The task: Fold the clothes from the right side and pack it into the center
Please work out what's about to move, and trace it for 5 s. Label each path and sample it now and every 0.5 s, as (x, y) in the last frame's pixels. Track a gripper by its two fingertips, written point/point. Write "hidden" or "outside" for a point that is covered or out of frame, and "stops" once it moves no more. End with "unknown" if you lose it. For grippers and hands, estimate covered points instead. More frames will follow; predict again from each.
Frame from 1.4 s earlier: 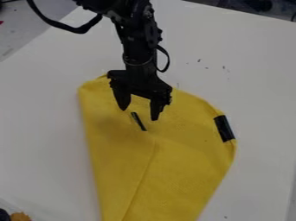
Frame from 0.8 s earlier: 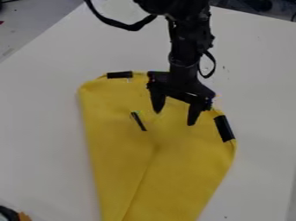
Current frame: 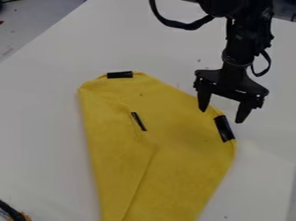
yellow cloth with black tape: (154, 144) (152, 144) (151, 144) (144, 144) (135, 145) (126, 147) (116, 148) stops
black robot gripper: (203, 112)/(238, 123) (205, 119)/(232, 126) (207, 125)/(225, 130) (189, 107)/(201, 110) (143, 107)/(151, 107) (108, 139)/(117, 139) (86, 144)/(100, 144) (58, 134)/(92, 137) (52, 121)/(88, 124) (70, 131)/(107, 132) (68, 141)/(104, 142)

